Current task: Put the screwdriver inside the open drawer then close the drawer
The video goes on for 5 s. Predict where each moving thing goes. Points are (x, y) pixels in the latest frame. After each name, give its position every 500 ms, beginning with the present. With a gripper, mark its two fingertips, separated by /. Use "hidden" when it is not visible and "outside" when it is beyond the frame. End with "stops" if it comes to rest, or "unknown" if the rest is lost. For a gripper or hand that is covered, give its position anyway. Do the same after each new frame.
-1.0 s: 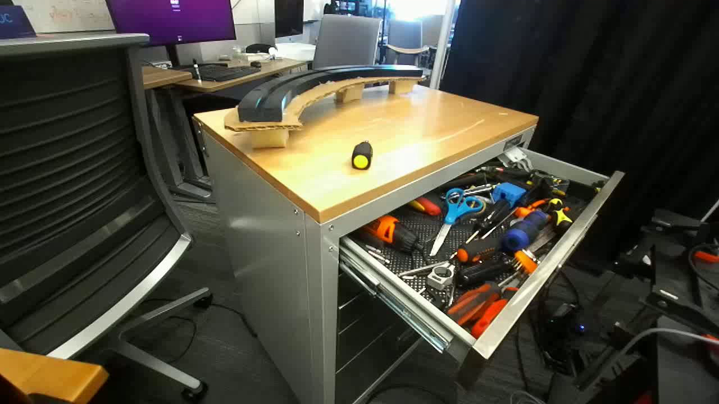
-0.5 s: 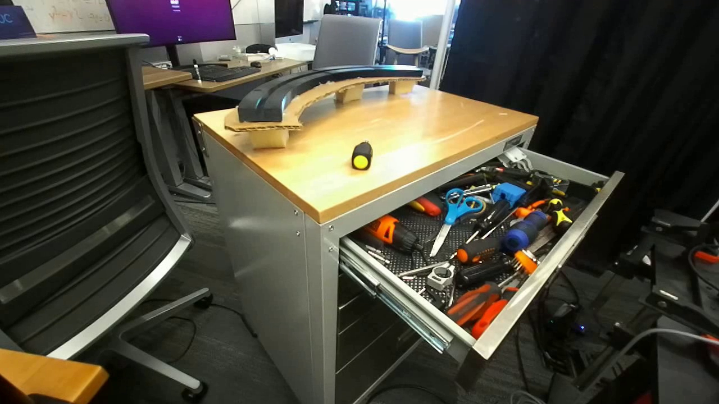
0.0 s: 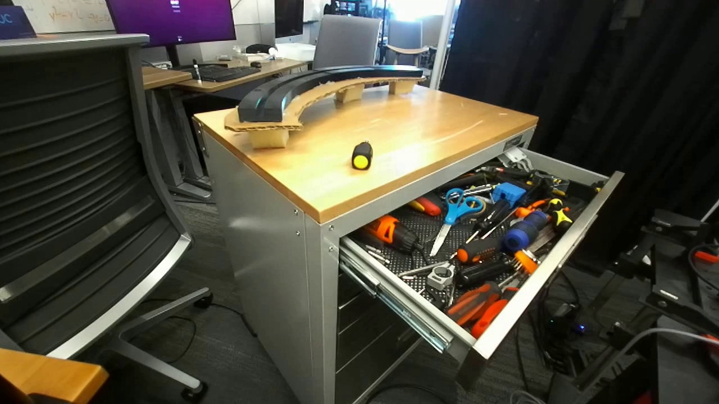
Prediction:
black and yellow screwdriver: (363, 154) (363, 154) (363, 154) (363, 154) (363, 154) (363, 154) (363, 154) (372, 155) (421, 169) (441, 216) (436, 247)
gripper: (617, 30)/(629, 20) (557, 91)/(560, 95) (502, 118)/(501, 126) (438, 135)/(430, 146) (429, 147)/(414, 156) (407, 137)/(376, 130) (382, 158)/(343, 156) (371, 156)/(351, 158) (417, 170)/(404, 175) (467, 186)/(445, 199) (537, 214)/(504, 239)

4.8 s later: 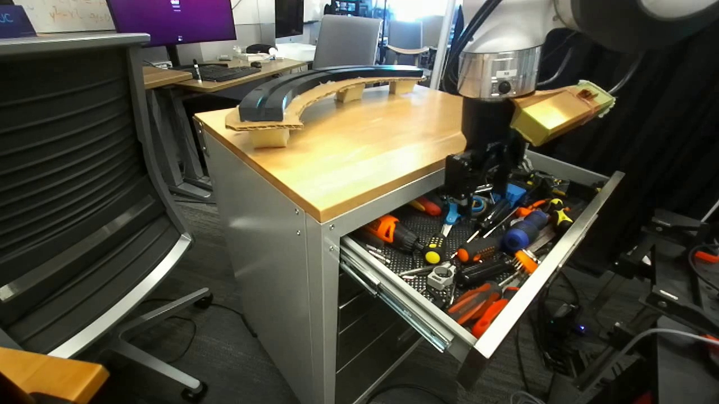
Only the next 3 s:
metal tool drawer: (482, 242) (482, 242) (482, 242) (455, 236) (430, 230) (419, 227) (416, 226)
gripper: (498, 195)/(466, 216) (600, 233)/(575, 262) (596, 250)/(580, 270) (540, 247)/(539, 249) (484, 227)/(482, 229) (446, 214)/(445, 216) (435, 210)/(428, 218)

